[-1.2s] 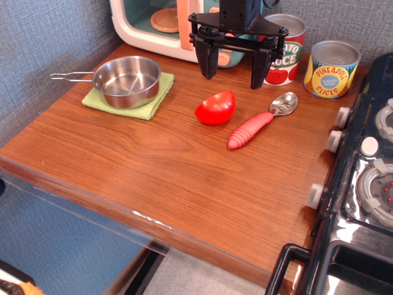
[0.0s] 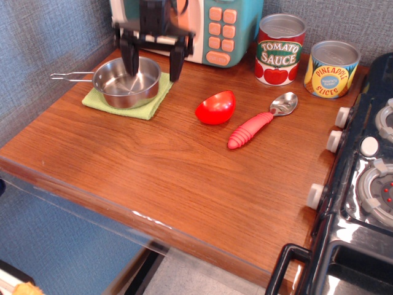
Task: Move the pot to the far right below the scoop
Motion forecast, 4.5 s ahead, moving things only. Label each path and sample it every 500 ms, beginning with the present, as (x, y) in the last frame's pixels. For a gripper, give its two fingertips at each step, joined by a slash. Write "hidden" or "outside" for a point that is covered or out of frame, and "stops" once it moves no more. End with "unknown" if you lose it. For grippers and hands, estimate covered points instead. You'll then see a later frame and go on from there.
small steel pot: (126, 82) (126, 82) (128, 84) (161, 78) (193, 73) (225, 113) (236, 166) (218, 190) (223, 200) (225, 201)
black robot gripper: (133, 76)/(174, 81) (146, 90)/(181, 97) (153, 90)/(166, 95) (188, 85)/(200, 90) (223, 80)/(233, 86) (259, 123)/(270, 129) (271, 178)/(283, 184) (251, 198)/(266, 206) (242, 184)/(280, 198) (227, 110)/(280, 124)

